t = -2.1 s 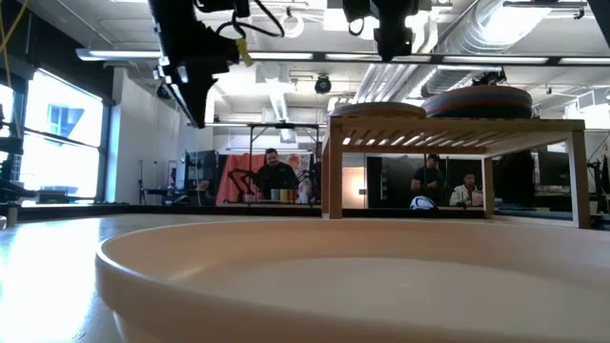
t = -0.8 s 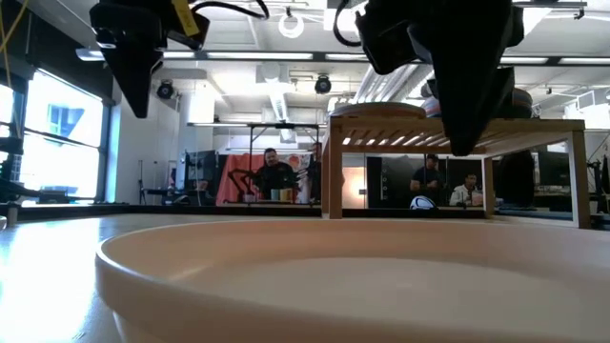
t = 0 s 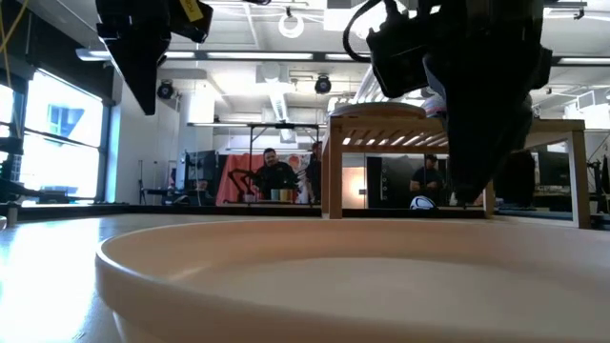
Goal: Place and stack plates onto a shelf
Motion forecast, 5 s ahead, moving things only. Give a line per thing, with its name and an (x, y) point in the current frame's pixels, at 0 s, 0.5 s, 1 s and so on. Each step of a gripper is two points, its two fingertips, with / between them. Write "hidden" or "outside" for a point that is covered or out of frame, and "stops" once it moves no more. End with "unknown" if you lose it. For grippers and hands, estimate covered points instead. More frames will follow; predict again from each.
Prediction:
pale pink plate: (372, 284) (372, 284) (400, 284) (415, 197) (409, 60) (370, 26) (359, 37) (367, 20) (375, 25) (367, 58) (369, 89)
robot's left gripper: (152, 114)/(152, 113) (152, 114)/(152, 113) (161, 113)/(161, 111) (161, 113)/(162, 111) (162, 113)/(162, 111) (181, 114)/(182, 113) (198, 122)/(200, 122) (207, 128)/(211, 128) (206, 131)/(210, 131) stops
robot's right gripper: (464, 183)/(467, 194) (461, 228)/(462, 236) (479, 249)/(479, 250) (475, 185)/(475, 185) (439, 96)/(439, 96) (413, 53)/(413, 53) (394, 55)/(394, 55) (400, 33)/(400, 33) (404, 35)/(404, 35) (391, 63)/(391, 63) (390, 98)/(390, 98)

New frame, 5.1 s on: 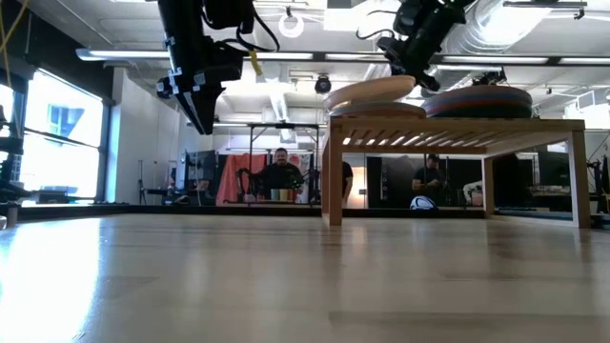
pale pink plate: (370, 93) (377, 100) (381, 92) (385, 79) (384, 70) (374, 82) (372, 99) (377, 101) (378, 102) stops
robot's left gripper: (205, 133)/(209, 134) (205, 133)/(209, 134) (205, 133)/(209, 134) (205, 133)/(209, 134) (205, 133)/(209, 134) (206, 133)/(210, 133) (206, 133)/(210, 133) (206, 133)/(210, 133) (206, 133)/(210, 133) (206, 133)/(210, 134) (189, 136)/(193, 134)
robot's right gripper: (387, 99)/(387, 99) (389, 106)/(389, 106) (392, 98)/(392, 98) (407, 69)/(407, 69) (406, 65)/(406, 65) (396, 85)/(396, 85) (395, 100)/(395, 100) (399, 103)/(399, 103) (400, 103)/(401, 104) (397, 96)/(401, 98) (388, 62)/(390, 66)

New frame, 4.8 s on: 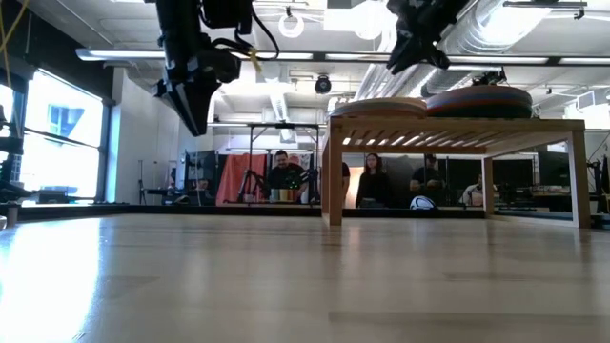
off-white plate: (1, 223) (1, 223) (1, 223) (1, 223) (1, 223) (2, 204) (8, 207) (11, 245) stops
robot's left gripper: (199, 135)/(203, 134) (153, 148)/(155, 147) (107, 142)/(104, 140) (6, 117)/outside outside outside outside outside outside outside outside
robot's right gripper: (388, 69)/(391, 73) (390, 49)/(392, 54) (384, 22)/(387, 28) outside/(397, 4) outside stops

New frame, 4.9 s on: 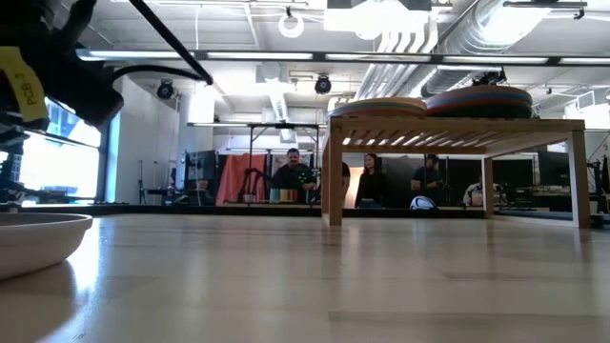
off-white plate: (11, 244) (12, 243) (12, 243) (12, 243) (14, 243) (49, 221) (132, 167) (216, 113) (270, 71) (282, 49) (295, 24)
robot's left gripper: outside (1, 186)/outside (8, 205)/outside (27, 206)/(15, 210) (6, 238)/outside (10, 230)/(8, 230) (122, 131)/(122, 131) (189, 97)/(189, 97) (231, 77)/(231, 77) (243, 50)/(243, 50) (253, 29)/(253, 29)
robot's right gripper: outside outside outside outside outside outside outside (388, 0)/(394, 10) (358, 17)/(365, 24) outside outside

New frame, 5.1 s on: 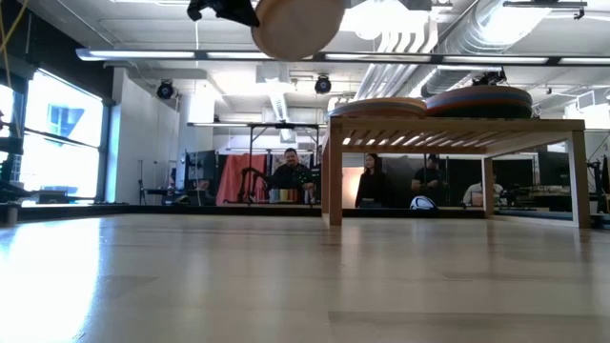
off-white plate: (298, 19) (303, 15) (306, 18) (310, 20) (327, 30) (348, 49) (362, 71) (372, 89) (375, 98) (375, 101) (375, 104)
robot's left gripper: (257, 25)/(257, 25) (261, 23)/(261, 23) (262, 23)/(262, 23) (268, 23)/(274, 19) (260, 6)/(266, 1) (252, 0)/outside (249, 12)/(254, 7) (248, 14)/(253, 10) stops
robot's right gripper: outside outside outside (349, 7)/(349, 7) (360, 13)/(361, 13) (373, 35)/(373, 35) (395, 74)/(395, 74) (389, 98)/(389, 98) (398, 103)/(398, 103) (392, 109)/(392, 109) (392, 109)/(396, 112)

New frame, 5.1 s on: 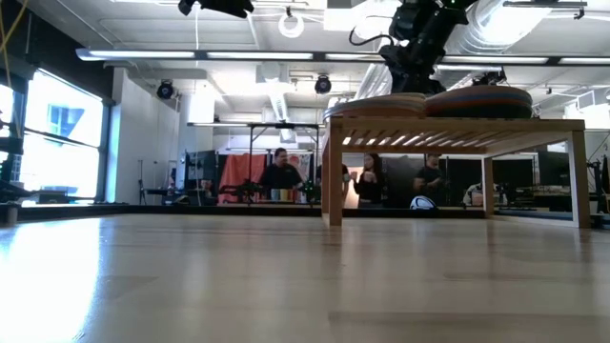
robot's left gripper: (247, 16)/(252, 12) (247, 16)/(252, 12) (247, 16)/(252, 12) (247, 16)/(252, 12) (247, 16)/(252, 12) (246, 17)/(252, 12) (247, 17)/(252, 12) (247, 17)/(252, 12) (247, 17)/(252, 12) (236, 32)/(241, 28) (218, 51)/(224, 47)
robot's right gripper: (391, 108)/(396, 112) (408, 81)/(416, 87) (418, 89)/(425, 94) (417, 91)/(424, 95) (414, 92)/(422, 97) (413, 99)/(420, 103) (380, 89)/(388, 94) (370, 110)/(377, 114) (381, 115)/(389, 118) (365, 87)/(371, 93) (374, 17)/(377, 24)

